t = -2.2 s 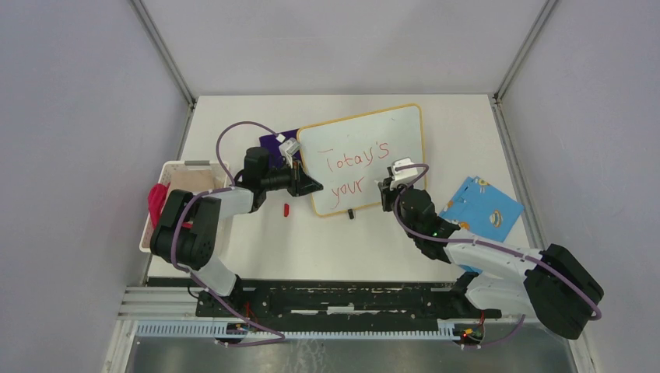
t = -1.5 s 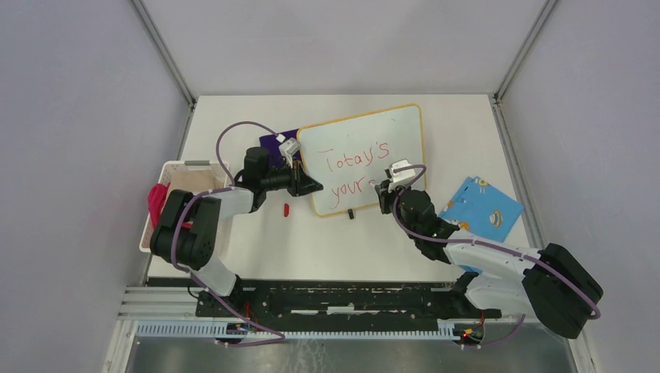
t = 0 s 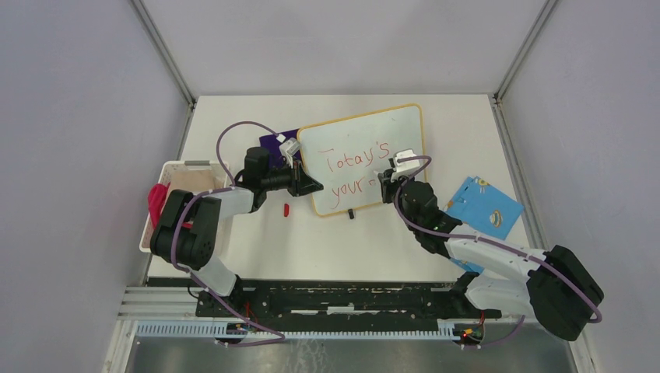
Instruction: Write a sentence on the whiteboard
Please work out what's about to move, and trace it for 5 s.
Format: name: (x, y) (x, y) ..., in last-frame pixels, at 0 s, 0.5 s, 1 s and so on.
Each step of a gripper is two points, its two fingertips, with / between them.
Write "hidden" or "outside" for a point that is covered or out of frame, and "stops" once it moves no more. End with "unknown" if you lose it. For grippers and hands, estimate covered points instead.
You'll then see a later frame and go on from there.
robot's right gripper: (381, 173)/(384, 172) (381, 173)/(384, 173) (383, 179)/(386, 178) (384, 185)/(387, 185) (384, 186)/(386, 185) (381, 186)/(384, 185) (380, 186)/(382, 185) (382, 185)/(384, 184) (384, 186)/(387, 185) (388, 182)/(390, 181) (390, 180)/(393, 180)

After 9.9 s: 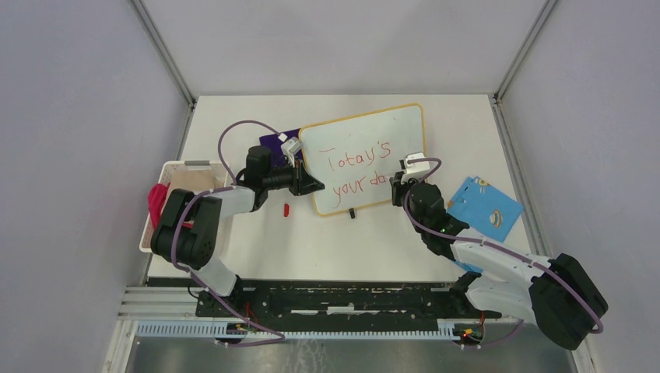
white marker pen: (391, 179) (393, 180) (396, 180) (398, 179) (397, 176) (397, 180) (396, 186) (394, 191) (405, 188) (416, 185) (421, 188)
robot's right gripper: (393, 177)/(396, 177) (396, 180)/(398, 179) (397, 182)/(400, 182) (400, 174)/(402, 174) (399, 172)/(402, 172) (399, 177)/(402, 177) (397, 184)/(400, 183) (395, 189)/(398, 188) (387, 196)/(389, 196) (409, 179)/(411, 179) (421, 189)/(424, 189)

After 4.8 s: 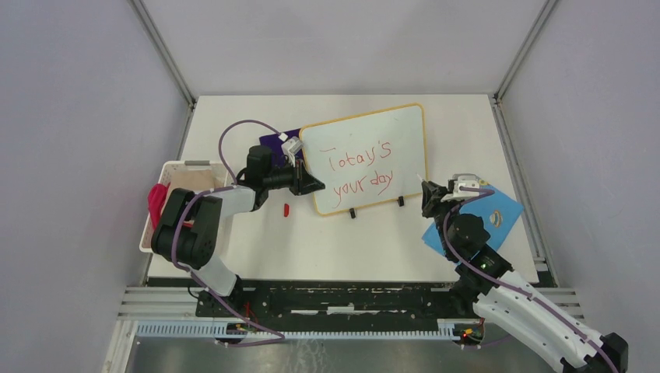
white marker pen: (424, 183) (415, 191) (411, 185) (410, 182) (408, 182) (408, 183) stops
robot's right gripper: (424, 182)/(427, 181) (416, 190)/(419, 190) (411, 183)/(414, 183) (412, 180)/(415, 179) (411, 180)/(413, 180) (411, 181)/(413, 181) (411, 183)/(414, 184) stops

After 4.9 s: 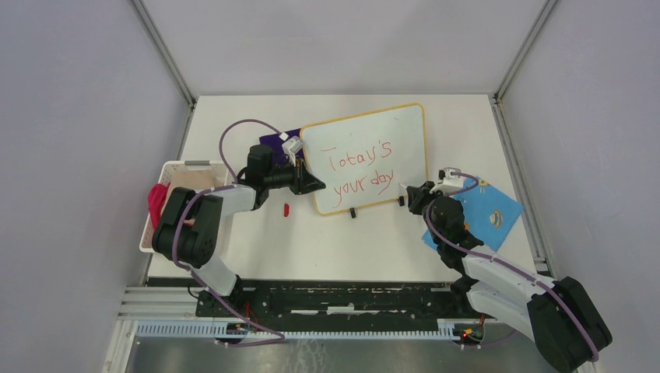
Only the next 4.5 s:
white marker pen: (408, 189) (412, 187) (416, 184) (419, 188) (421, 184) (423, 182) (424, 187) (427, 187) (432, 187) (433, 188)
robot's left gripper: (323, 185)/(324, 186) (323, 185)/(324, 186) (323, 185)/(324, 186) (317, 185)/(323, 188) (295, 178)/(315, 185) (255, 174)/(282, 168) (265, 205)/(290, 200) (272, 207)/(292, 205) (277, 207)/(290, 206) (279, 208)/(289, 207)
robot's right gripper: (410, 186)/(412, 187) (410, 187)/(413, 187) (418, 183)/(420, 183) (420, 188)/(422, 188) (426, 183)/(428, 182) (424, 182)/(427, 181) (423, 186)/(426, 185) (428, 185)/(431, 184) (433, 185)/(436, 185) (434, 186)/(437, 185)

